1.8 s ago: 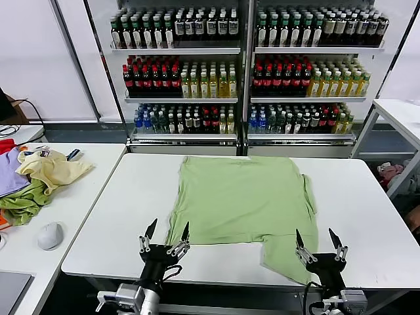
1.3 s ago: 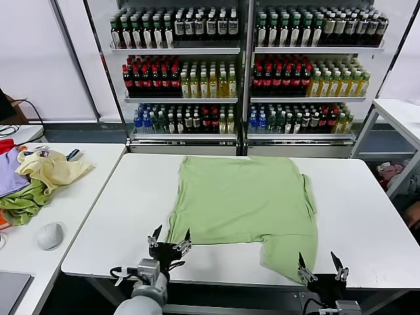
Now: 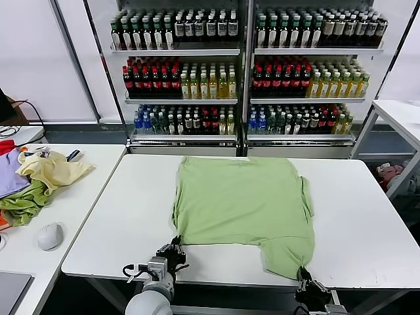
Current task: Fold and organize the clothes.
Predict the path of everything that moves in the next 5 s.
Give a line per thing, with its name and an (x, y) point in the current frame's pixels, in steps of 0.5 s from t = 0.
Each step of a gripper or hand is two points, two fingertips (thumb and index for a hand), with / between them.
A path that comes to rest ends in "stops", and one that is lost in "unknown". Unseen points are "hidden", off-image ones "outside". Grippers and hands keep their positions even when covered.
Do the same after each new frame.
light green polo shirt: (245, 207) (244, 203) (243, 199) (241, 192) (240, 189) (240, 188) (240, 188) (238, 188) (236, 190) (238, 199) (240, 211)
robot's left gripper: (177, 245)/(179, 245) (177, 232)/(179, 232) (179, 215)/(181, 215) (182, 203)/(183, 203) (181, 202)/(183, 202) (174, 201)/(187, 202) (167, 208)/(190, 210) (172, 211)/(184, 212) (177, 213)/(179, 213) (175, 220)/(177, 220) (171, 241)/(173, 241)
robot's right gripper: (303, 270)/(301, 269) (310, 242)/(308, 242) (313, 212)/(311, 212) (311, 193)/(309, 193) (301, 182)/(299, 182) (309, 188)/(296, 188) (319, 206)/(295, 205) (307, 212)/(296, 212) (302, 214)/(299, 214) (306, 224)/(304, 224) (316, 247)/(313, 247)

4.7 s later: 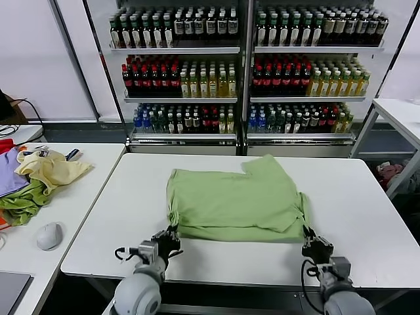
light green polo shirt: (240, 204) (240, 215) (240, 226) (240, 228) (240, 228) (239, 228) (238, 227) (236, 226) (237, 226) (241, 228) (241, 237)
human hand: outside outside outside outside (416, 112)/(396, 132) (413, 113)/(395, 136) (410, 116)/(394, 140) (418, 115)/(404, 135) outside outside outside
robot's left gripper: (174, 225)/(175, 226) (168, 251)/(171, 251) (149, 249)/(169, 252) (145, 219)/(171, 222) (155, 198)/(178, 200) (158, 189)/(180, 190) (165, 191)/(181, 192) (172, 194)/(175, 194) (174, 191)/(175, 191) (174, 198)/(175, 198) (171, 219)/(173, 219)
robot's right gripper: (309, 231)/(307, 232) (321, 252)/(314, 253) (334, 236)/(309, 238) (327, 199)/(300, 200) (303, 180)/(280, 182) (292, 176)/(271, 177) (281, 181)/(268, 182) (274, 185)/(272, 185) (282, 177)/(280, 177) (295, 182)/(293, 182) (299, 207)/(297, 207)

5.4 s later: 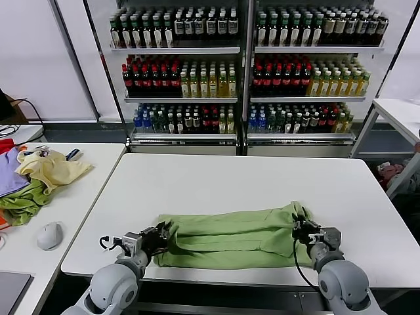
light green polo shirt: (239, 240) (239, 240) (239, 240) (236, 239) (223, 237) (199, 231) (200, 229) (218, 230) (221, 232) stops
robot's left gripper: (164, 223)/(168, 224) (150, 218)/(170, 221) (149, 228)/(175, 227) (157, 237)/(169, 236) (153, 236)/(155, 236) (116, 214)/(118, 213) (153, 196)/(155, 195) (209, 198)/(211, 198) (236, 206)/(247, 202) (195, 212)/(217, 208) (173, 223)/(195, 222)
robot's right gripper: (297, 216)/(291, 217) (307, 220)/(285, 221) (310, 223)/(284, 225) (311, 222)/(285, 223) (312, 218)/(285, 219) (310, 215)/(284, 217) (310, 214)/(284, 216) (314, 211)/(288, 212) stops

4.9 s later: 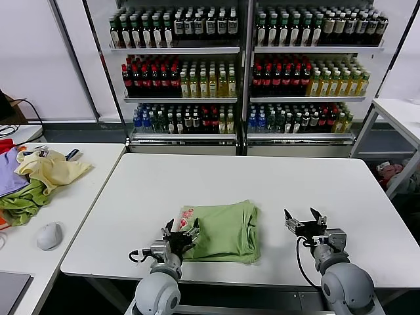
light green polo shirt: (220, 233) (220, 233) (220, 233) (160, 218) (146, 206) (190, 206) (218, 213) (222, 215) (222, 215) (229, 209) (235, 206)
human hand: outside outside (406, 136)/(410, 152) (403, 102)/(400, 121) outside outside outside outside outside outside outside
robot's left gripper: (172, 222)/(196, 221) (182, 230)/(192, 229) (187, 229)/(188, 228) (140, 206)/(142, 205) (125, 180)/(126, 179) (211, 190)/(212, 189) (247, 191)/(257, 190) (198, 183)/(222, 183) (150, 194)/(177, 192) (140, 199)/(167, 197) (137, 199)/(166, 198)
robot's right gripper: (312, 211)/(286, 212) (316, 210)/(289, 211) (316, 210)/(289, 211) (314, 206)/(288, 208) (314, 206)/(288, 207) (319, 204)/(292, 205) (320, 200)/(293, 201) (297, 202)/(272, 204) (267, 203)/(246, 205) (260, 200)/(252, 201) (266, 187)/(262, 188)

